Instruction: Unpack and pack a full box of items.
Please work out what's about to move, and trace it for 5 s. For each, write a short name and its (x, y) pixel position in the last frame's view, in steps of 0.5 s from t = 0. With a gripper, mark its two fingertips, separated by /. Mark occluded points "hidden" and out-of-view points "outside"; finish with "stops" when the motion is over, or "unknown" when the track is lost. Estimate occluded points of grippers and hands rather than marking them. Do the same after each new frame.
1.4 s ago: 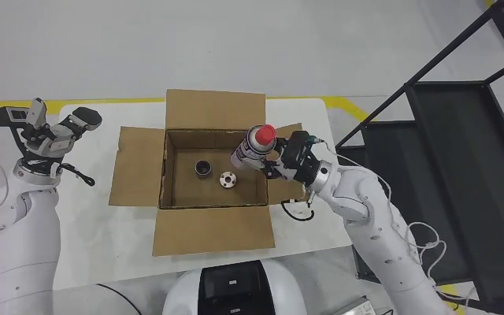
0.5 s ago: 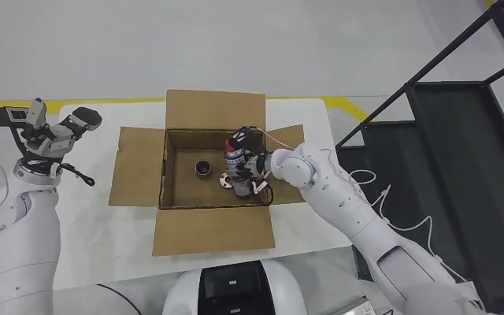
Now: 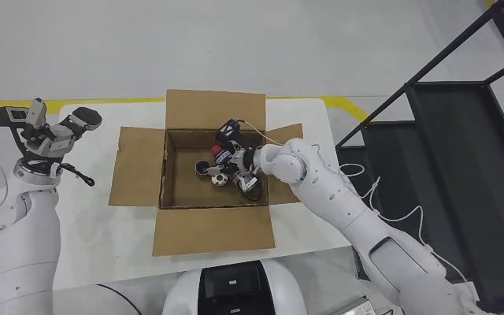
robot's left gripper: (95, 108)/(35, 102) (96, 112)/(56, 99) (123, 133)/(119, 117) (143, 132)/(121, 118) (180, 138)/(170, 127) (174, 137)/(170, 130) (155, 123)/(126, 115) (141, 120)/(111, 114) (137, 120)/(108, 115) (139, 138)/(107, 136) (130, 120)/(106, 116)
robot's right gripper: (207, 174)/(231, 148) (253, 177)/(262, 141) (317, 141)/(330, 133) (285, 169)/(293, 153) (249, 185)/(260, 167) (240, 189)/(254, 167) (268, 212)/(279, 187) (262, 256)/(268, 228) (270, 241)/(261, 207) (255, 197)/(261, 173) (244, 202)/(253, 176)

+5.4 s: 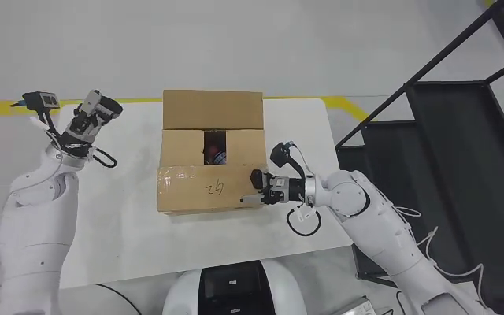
robot's left gripper: (116, 98)/(96, 94) (146, 96)/(154, 89) (164, 101)/(154, 89) (163, 133)/(142, 119) (156, 149)/(137, 131) (158, 113)/(115, 93) (175, 120)/(169, 99) (172, 154)/(170, 137) (175, 166)/(178, 149) stops
robot's right gripper: (242, 202)/(252, 177) (242, 199)/(254, 175) (243, 200)/(254, 176) (242, 201)/(255, 176) (243, 197)/(258, 173) (244, 194)/(257, 170) (249, 189)/(262, 167) (248, 188)/(263, 167) (250, 185)/(267, 165) (273, 177)/(289, 160) (274, 202)/(287, 191)

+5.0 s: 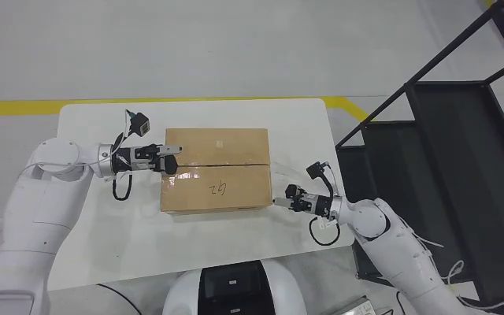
clear tape strip: (303, 179) (300, 173) (297, 168) (293, 163) (284, 160) (280, 155) (279, 148) (279, 147) (269, 153) (256, 160) (249, 164)
robot's right gripper: (274, 202)/(287, 191) (265, 182)/(274, 177) (267, 175)/(275, 167) (263, 180)/(270, 164) (247, 182)/(260, 164) (250, 173)/(266, 154) (261, 155)/(277, 140) (269, 146)/(275, 140) (252, 154)/(252, 154) (237, 163)/(237, 163) (231, 166)/(231, 165)

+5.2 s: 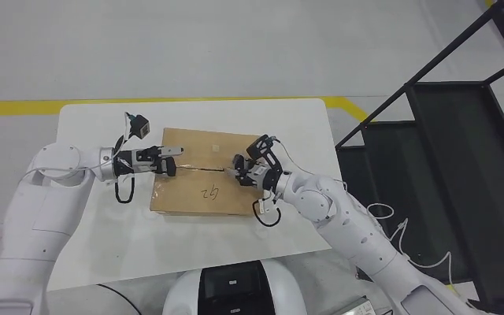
cardboard box: (210, 172) (210, 172) (210, 172) (223, 176) (237, 179) stops
clear tape strip: (247, 165) (239, 168) (235, 168) (243, 171) (254, 175) (250, 177) (243, 177) (239, 177) stops
robot's left gripper: (177, 167)/(181, 149) (157, 144)/(147, 121) (156, 150)/(163, 128) (176, 157)/(188, 137) (191, 161)/(205, 142) (159, 139)/(151, 114) (152, 141)/(140, 115) (150, 142)/(137, 116) (144, 142)/(130, 116) (148, 141)/(133, 116) (149, 140)/(134, 115)
robot's right gripper: (222, 172)/(234, 160) (207, 188)/(232, 157) (201, 192)/(226, 158) (207, 193)/(232, 160) (214, 199)/(238, 165) (210, 211)/(231, 173) (196, 204)/(218, 169) (186, 206)/(208, 171) (173, 197)/(197, 166) (193, 190)/(211, 167) (225, 177)/(241, 171)

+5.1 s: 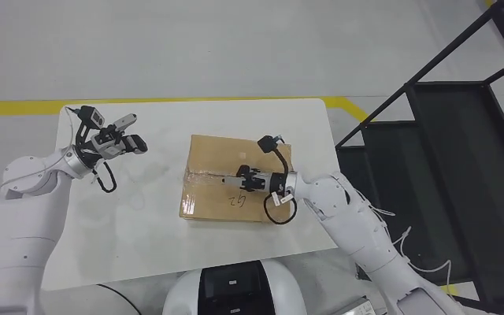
robot's left gripper: (148, 141)/(133, 115) (150, 140)/(135, 114) (144, 140)/(128, 115) (133, 142)/(114, 117) (132, 136)/(108, 110) (137, 134)/(116, 107) (138, 135)/(118, 108) (149, 128)/(117, 99) (125, 107)/(74, 81) (132, 106)/(84, 78) (103, 116)/(62, 94)
robot's right gripper: (224, 181)/(240, 174) (221, 188)/(233, 179) (194, 179)/(210, 175) (169, 183)/(187, 179) (196, 181)/(208, 169) (241, 178)/(247, 175) (249, 169)/(247, 171) (365, 140)/(343, 133) (389, 127)/(362, 126) stops

